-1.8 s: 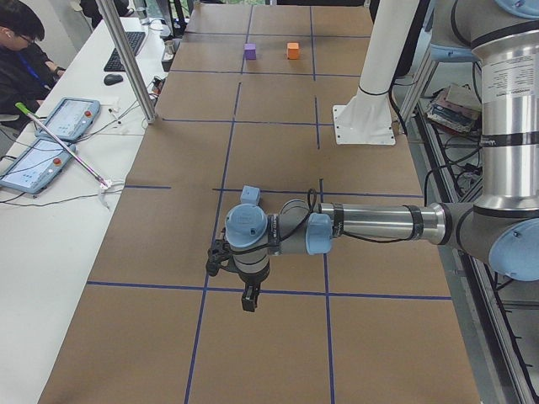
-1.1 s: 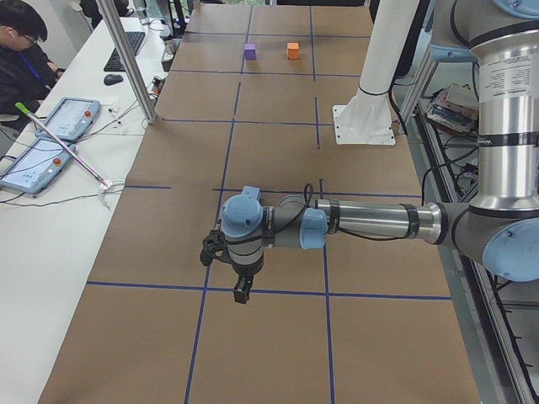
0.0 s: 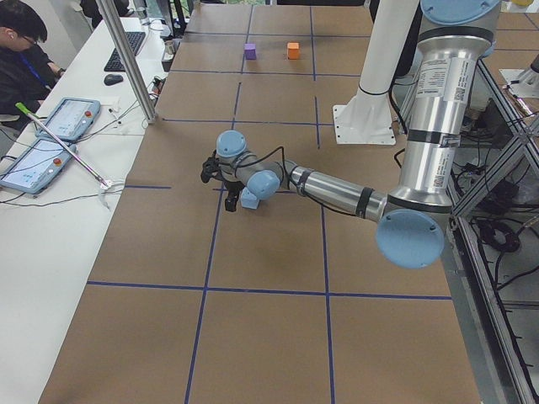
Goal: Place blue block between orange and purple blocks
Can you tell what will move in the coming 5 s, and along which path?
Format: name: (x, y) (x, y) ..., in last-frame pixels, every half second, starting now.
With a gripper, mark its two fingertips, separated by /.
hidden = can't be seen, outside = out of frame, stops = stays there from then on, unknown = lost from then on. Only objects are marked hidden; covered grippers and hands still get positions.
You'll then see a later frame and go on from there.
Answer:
light blue block: (250, 197) (250, 197) (250, 197) (250, 197) (250, 197) (247, 187) (248, 162) (256, 129) (261, 124) (265, 120) (266, 119)
robot's left gripper: (233, 209)/(241, 189) (243, 196)/(249, 178) (244, 198)/(250, 180) (245, 200)/(251, 182) (251, 205)/(256, 187) (253, 206)/(258, 190) (247, 171)/(249, 161) (263, 134)/(264, 125) (270, 125)/(270, 118) (260, 118)/(260, 105) (235, 142)/(239, 126)

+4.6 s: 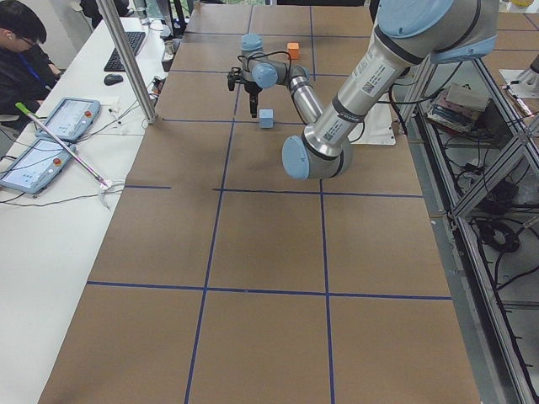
light blue block: (266, 119) (266, 119) (266, 119) (266, 119) (266, 119) (266, 119) (266, 111) (264, 93) (263, 75) (263, 61) (267, 56)
robot's left gripper: (255, 118)/(255, 104) (230, 154)/(235, 138) (219, 220)/(228, 198) (229, 272)/(238, 243) (233, 274)/(242, 244) (236, 276)/(244, 247) stops
robot's right gripper: (272, 1)/outside (265, 10)/(263, 4) (258, 37)/(257, 30) (262, 77)/(263, 67) (258, 111)/(260, 100) (259, 120)/(261, 108) (263, 125)/(265, 113) (262, 123)/(263, 114) (258, 94)/(259, 87) (264, 60)/(264, 54) (271, 51)/(272, 45)

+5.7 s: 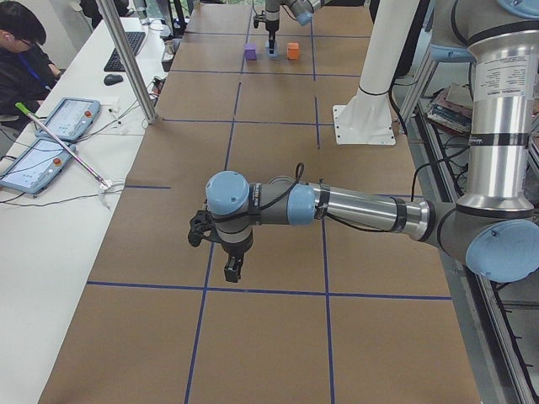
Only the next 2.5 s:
robot's left gripper: (237, 277)/(245, 247) (237, 277)/(245, 247) (237, 277)/(245, 247) (243, 285)/(250, 255) (259, 299)/(264, 268) (263, 301)/(267, 270)
robot's right gripper: (272, 55)/(273, 49) (271, 53)/(272, 46) (268, 30)/(267, 23) (275, 3)/outside (278, 0)/outside (279, 1)/outside

